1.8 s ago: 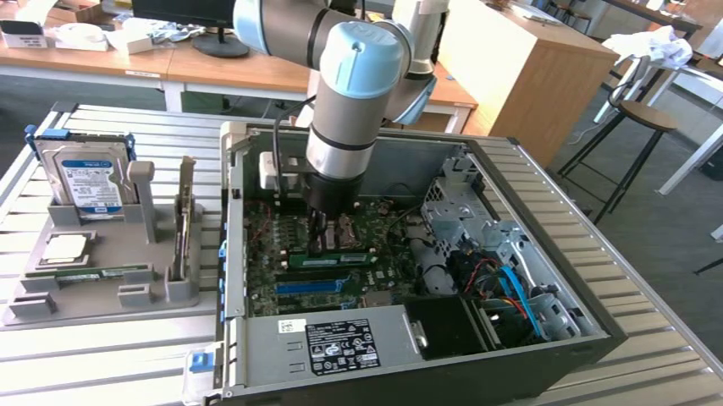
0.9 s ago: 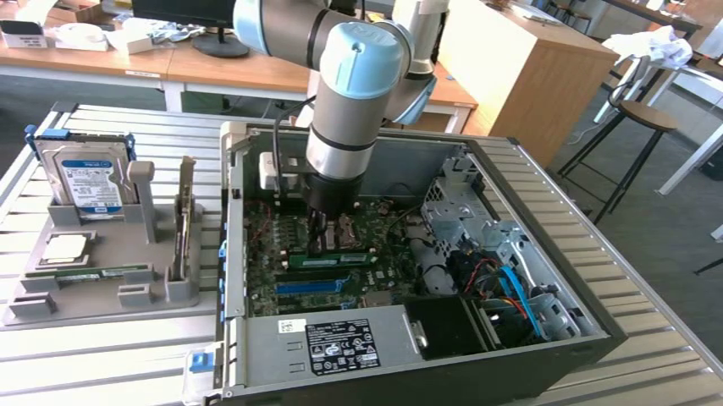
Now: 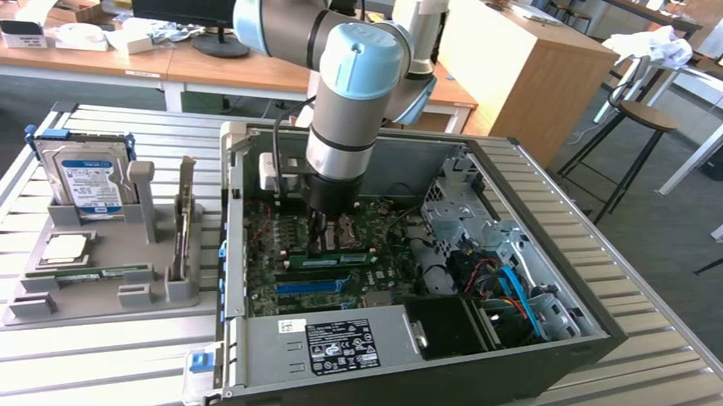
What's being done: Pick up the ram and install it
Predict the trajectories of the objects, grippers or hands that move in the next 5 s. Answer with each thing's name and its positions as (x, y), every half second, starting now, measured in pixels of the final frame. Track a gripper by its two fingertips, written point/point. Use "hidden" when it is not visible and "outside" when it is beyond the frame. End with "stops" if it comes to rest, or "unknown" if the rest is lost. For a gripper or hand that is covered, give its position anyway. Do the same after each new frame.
black robot gripper: (312, 257)/(312, 253) (312, 256)/(312, 252) (312, 255)/(312, 250) (312, 254)/(312, 249) (312, 253)/(312, 248) (313, 244)/(313, 240) (314, 237)/(314, 233) (315, 231)/(315, 226) (316, 224)/(316, 219) (317, 216)/(317, 211) (318, 208)/(318, 203)

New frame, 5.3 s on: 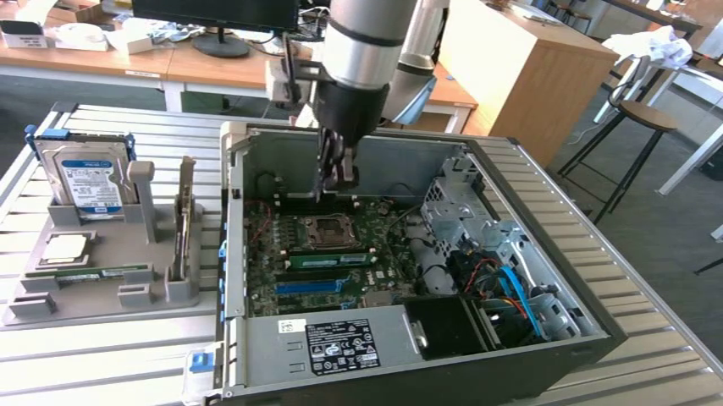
black robot gripper: (319, 203)/(319, 198) (320, 197)/(320, 193) (320, 197)/(320, 193) (327, 197)/(327, 192) (337, 196)/(337, 192) (347, 198)/(347, 193) (352, 199)/(352, 194) stops

